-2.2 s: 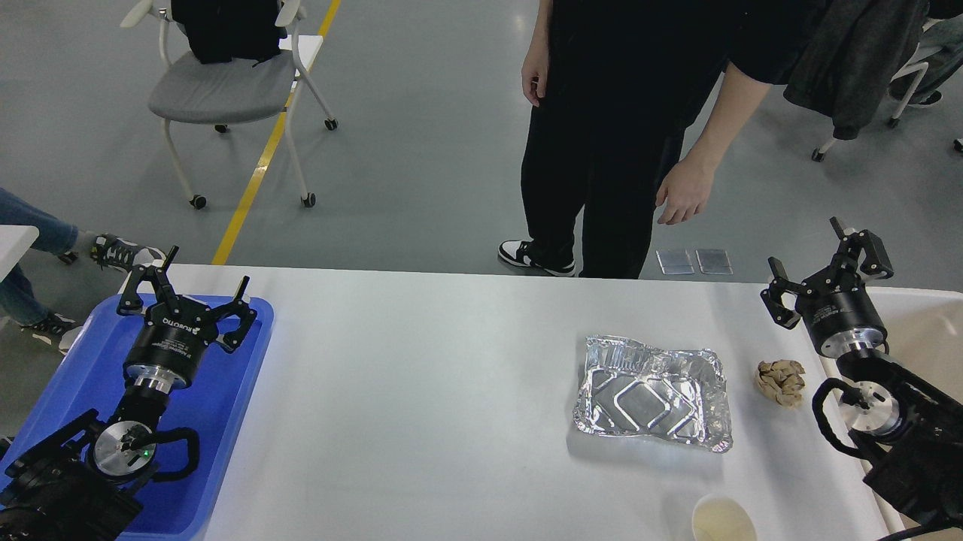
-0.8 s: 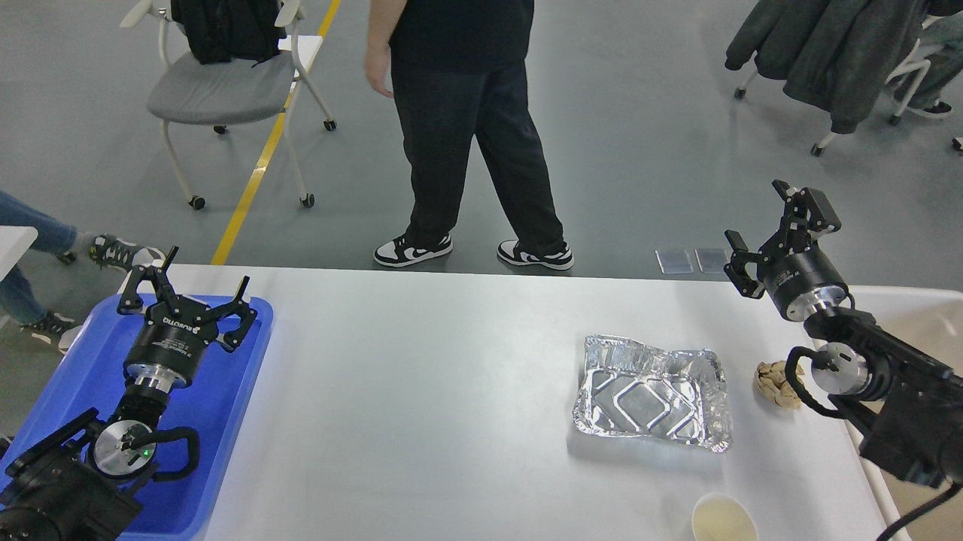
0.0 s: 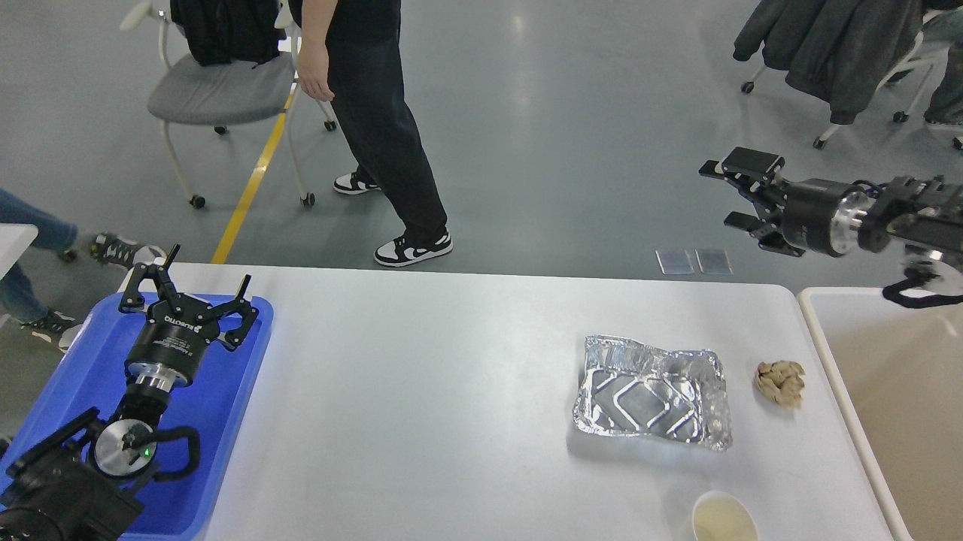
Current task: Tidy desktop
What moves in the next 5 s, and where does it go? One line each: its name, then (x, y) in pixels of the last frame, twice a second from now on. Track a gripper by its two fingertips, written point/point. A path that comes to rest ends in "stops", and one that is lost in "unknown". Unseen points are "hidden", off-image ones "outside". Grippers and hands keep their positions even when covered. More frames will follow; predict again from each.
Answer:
robot's right gripper: (713, 151)/(731, 197) (712, 234)/(766, 259) (740, 202)/(810, 209) (748, 222)/(819, 228) (773, 250)/(844, 261) (772, 300)/(838, 325) (763, 338)/(828, 357) (763, 412)/(830, 418) (734, 446)/(795, 448) (736, 490)/(792, 487) (721, 491)/(778, 497)

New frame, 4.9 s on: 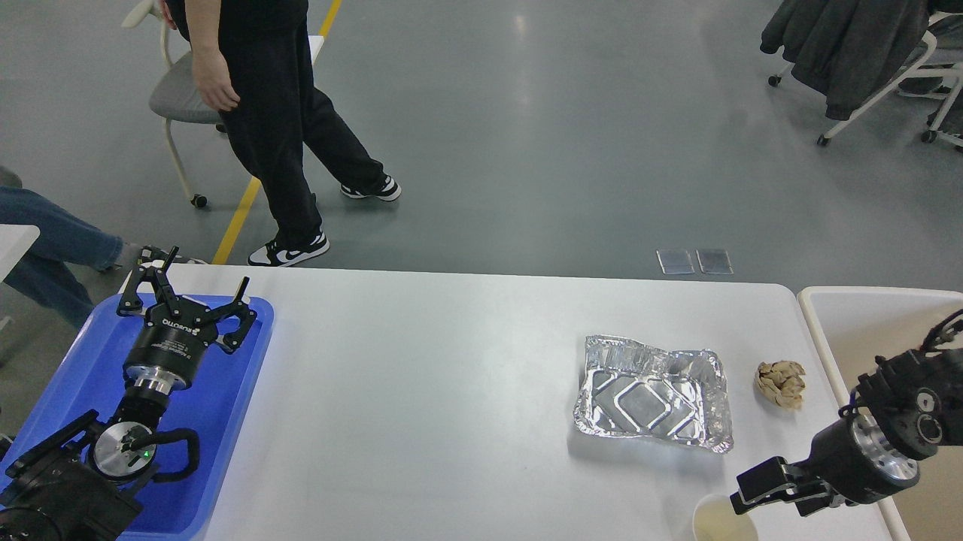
white paper cup: (718, 523) (718, 523) (718, 523) (717, 523) (715, 524) (713, 521) (724, 500) (760, 444) (793, 373) (817, 313) (857, 265)
robot's right gripper: (724, 491)/(780, 494) (707, 485)/(763, 503) (708, 482)/(762, 492) (711, 505)/(760, 505) (706, 513)/(747, 510) (718, 512)/(718, 512) (720, 487)/(720, 487) (760, 430)/(760, 430) (795, 339)/(795, 339) (810, 276)/(810, 276) (866, 236)/(866, 236)

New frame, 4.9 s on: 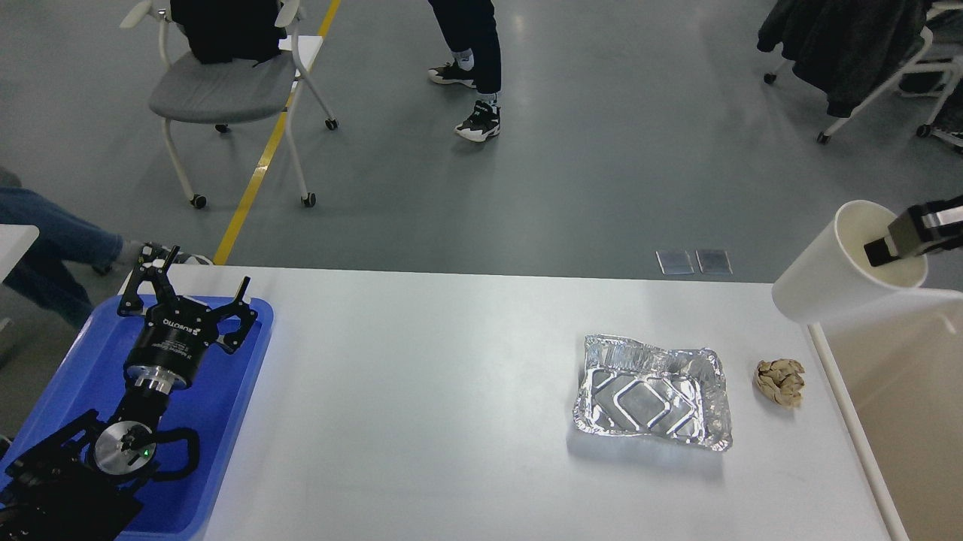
white paper cup: (847, 264) (928, 267) (960, 284) hidden hidden (961, 371) (961, 394) hidden hidden hidden hidden
robot's right gripper: (855, 238)/(855, 238) (958, 241)/(958, 241) outside outside outside outside outside outside outside outside (915, 218)/outside

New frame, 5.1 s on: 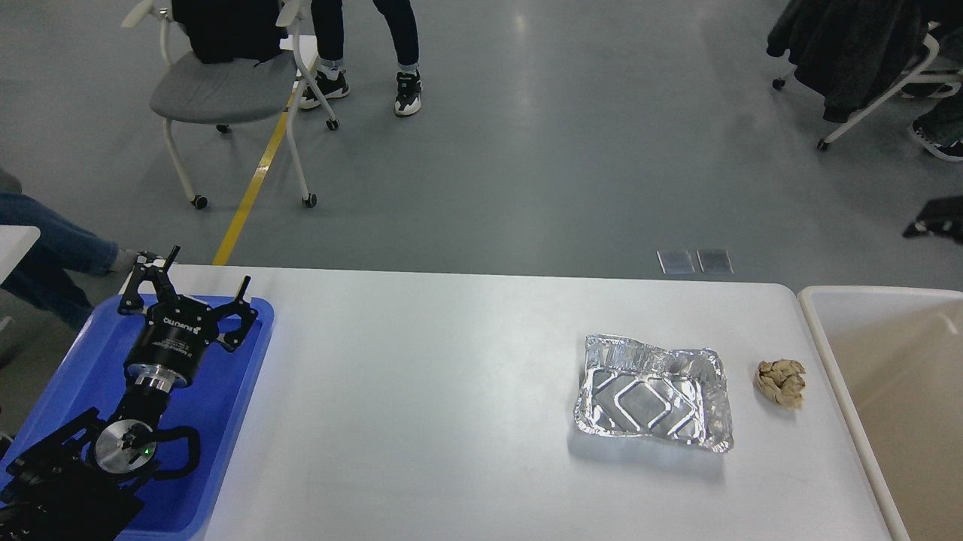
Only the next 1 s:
robot's right gripper: (903, 215)/(959, 257) (839, 221)/(919, 237) (744, 209)/(821, 212)

